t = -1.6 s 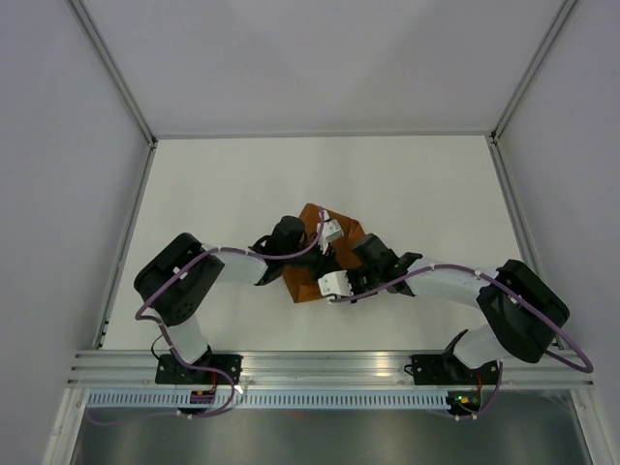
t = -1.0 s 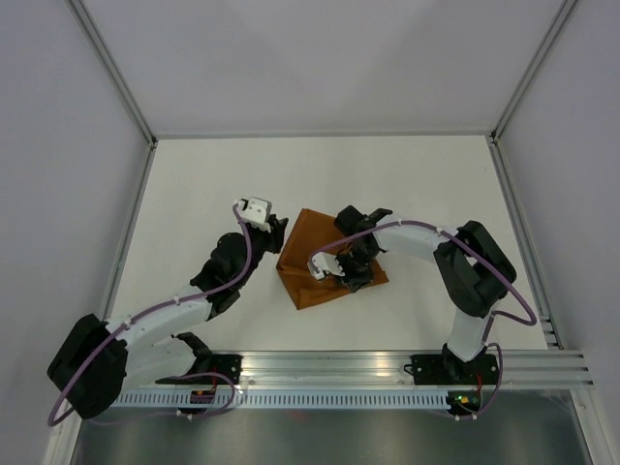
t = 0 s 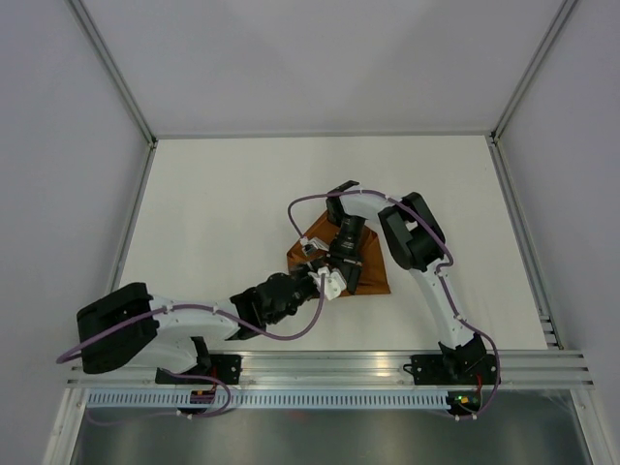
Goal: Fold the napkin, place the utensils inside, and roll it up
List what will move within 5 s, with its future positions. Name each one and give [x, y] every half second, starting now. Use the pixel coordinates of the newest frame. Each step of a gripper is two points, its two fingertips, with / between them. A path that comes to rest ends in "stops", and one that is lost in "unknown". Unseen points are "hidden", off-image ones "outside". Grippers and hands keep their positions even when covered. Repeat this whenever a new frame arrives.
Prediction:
robot's left gripper: [326, 256]/[332, 267] [343, 285]/[345, 298] [346, 285]/[348, 293] [350, 287]/[350, 287] [348, 288]/[348, 288] [345, 290]/[345, 290] [347, 292]/[347, 292] [348, 292]/[348, 292] [348, 291]/[348, 291] [341, 272]/[344, 276] [298, 226]/[305, 230]
robot's right gripper: [350, 293]/[350, 293] [350, 293]/[350, 292] [351, 292]/[351, 291] [352, 288]/[352, 286] [350, 250]/[352, 243] [378, 257]/[380, 245] [370, 291]/[366, 272] [359, 303]/[353, 286] [350, 291]/[350, 291] stops

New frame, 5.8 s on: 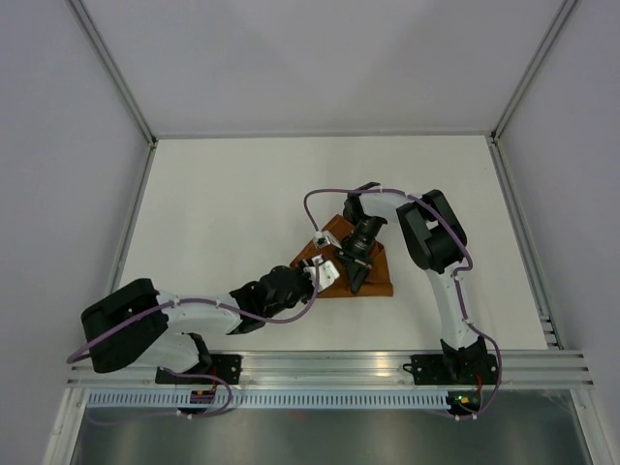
robot's left gripper: [322, 266]/[328, 276] [346, 286]/[349, 300] [348, 284]/[351, 296] [353, 291]/[353, 291] [351, 289]/[351, 289] [350, 290]/[350, 290] [351, 293]/[351, 293] [350, 295]/[350, 295] [345, 283]/[346, 286] [312, 225]/[319, 230] [284, 210]/[294, 215]
robot's right gripper: [352, 292]/[352, 292] [353, 292]/[353, 292] [353, 293]/[353, 293] [355, 291]/[355, 288] [366, 246]/[367, 237] [372, 280]/[372, 264] [357, 297]/[354, 278] [354, 298]/[353, 292] [350, 293]/[349, 289] [352, 291]/[351, 287] [353, 285]/[352, 283]

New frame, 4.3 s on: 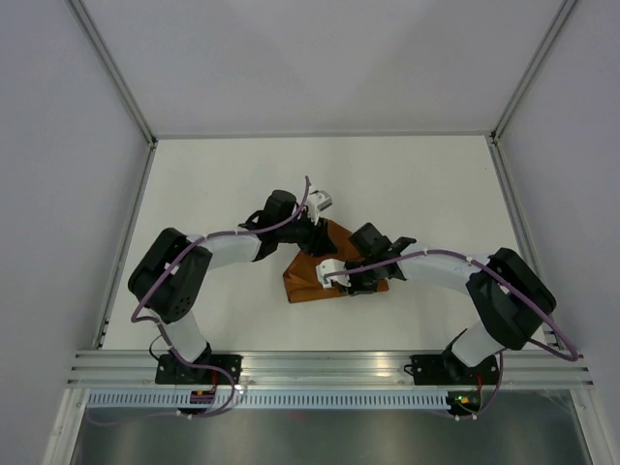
brown cloth napkin: [332, 267] [338, 262] [341, 262] [345, 263] [345, 263] [346, 263] [344, 263] stops
robot's left gripper: [331, 244]/[336, 249] [284, 206]/[294, 211] [309, 238]/[319, 248] [341, 275]/[346, 289] [344, 280]/[348, 294] [352, 287]/[352, 287] [351, 284]/[351, 284] [352, 283]/[352, 283] [351, 286]/[351, 286] [351, 287]/[351, 287] [345, 282]/[347, 286]
robot's right gripper: [350, 293]/[349, 288] [353, 286]/[352, 283] [353, 286]/[353, 285] [355, 287]/[355, 286] [355, 288]/[355, 286] [359, 287]/[359, 285] [362, 252]/[363, 243] [374, 272]/[375, 257] [360, 289]/[359, 272] [358, 289]/[357, 280] [356, 287]/[356, 282]

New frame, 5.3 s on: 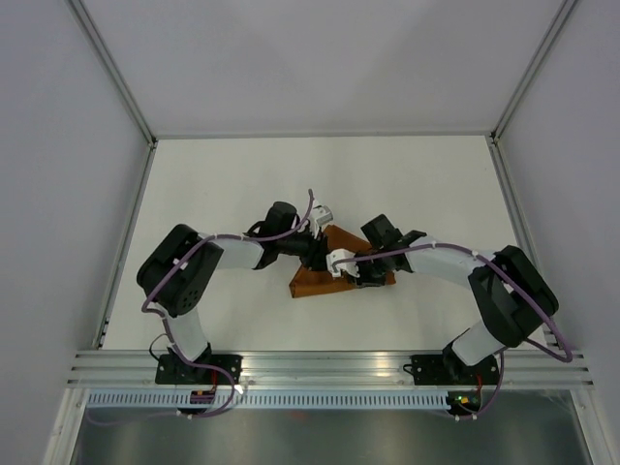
brown cloth napkin: [340, 266] [341, 265] [342, 266] [344, 267] [345, 267] stops
robot's left gripper: [335, 263]/[339, 268] [299, 223]/[306, 228] [320, 249]/[329, 261] [341, 277]/[346, 294] [345, 277]/[348, 285] [351, 278]/[352, 282] [354, 277]/[354, 279] [354, 278]/[355, 279] [355, 282]/[355, 283] [354, 282]/[355, 283] [346, 274]/[349, 277]
robot's right gripper: [357, 285]/[357, 281] [357, 280]/[356, 278] [357, 282]/[357, 281] [358, 284]/[358, 283] [358, 284]/[358, 283] [361, 281]/[362, 278] [378, 240]/[381, 231] [375, 279]/[377, 264] [363, 286]/[363, 270] [363, 284]/[363, 278] [362, 282]/[362, 277]

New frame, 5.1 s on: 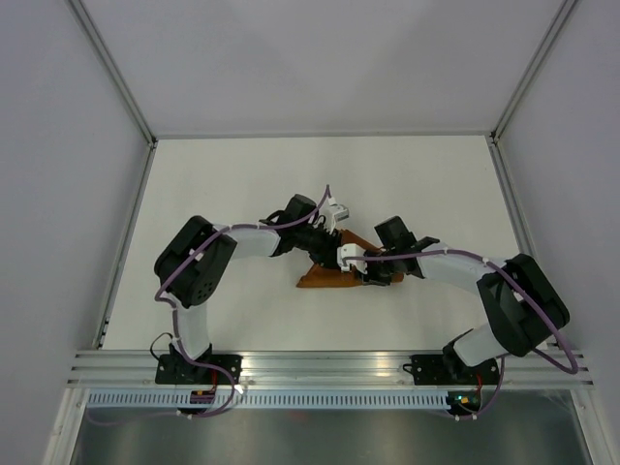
brown cloth napkin: [349, 265] [349, 265] [352, 265] [354, 267] [356, 268] [358, 269] [359, 273] [362, 275] [362, 278] [362, 278] [356, 274]
robot's left gripper: [342, 264]/[346, 268] [313, 243]/[319, 247] [333, 255]/[341, 267] [347, 273]/[352, 292] [357, 279]/[358, 283] [363, 280]/[363, 283] [363, 286]/[363, 289] [366, 287]/[366, 289] [366, 289]/[367, 291] [366, 288]/[367, 291] [351, 279]/[355, 285]
robot's right gripper: [362, 281]/[362, 277] [362, 277]/[362, 273] [362, 279]/[362, 277] [362, 282]/[362, 281] [363, 282]/[363, 281] [365, 278]/[366, 270] [390, 238]/[397, 227] [392, 279]/[399, 257] [378, 298]/[380, 275] [376, 289]/[377, 283] [371, 287]/[371, 281]

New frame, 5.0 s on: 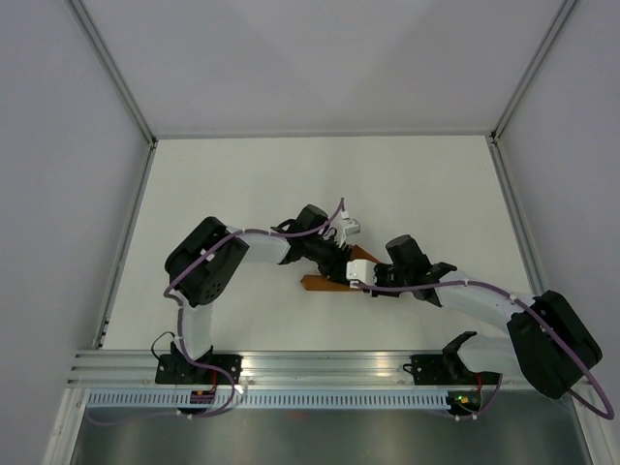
brown cloth napkin: [356, 274] [355, 268] [355, 264] [356, 264] [356, 271] [361, 273] [367, 273] [371, 275] [370, 274] stops
robot's left gripper: [350, 278]/[354, 284] [321, 253]/[327, 258] [306, 248]/[317, 260] [340, 257]/[350, 276] [346, 264]/[354, 287] [359, 278]/[361, 284] [367, 281]/[368, 285] stops
robot's right gripper: [371, 286]/[371, 281] [369, 280]/[369, 276] [365, 273]/[365, 270] [365, 275]/[365, 273] [367, 283]/[368, 281] [372, 284]/[372, 282] [376, 283]/[378, 275] [385, 250]/[393, 236] [393, 267]/[401, 250] [382, 295]/[384, 276] [380, 291]/[381, 275]

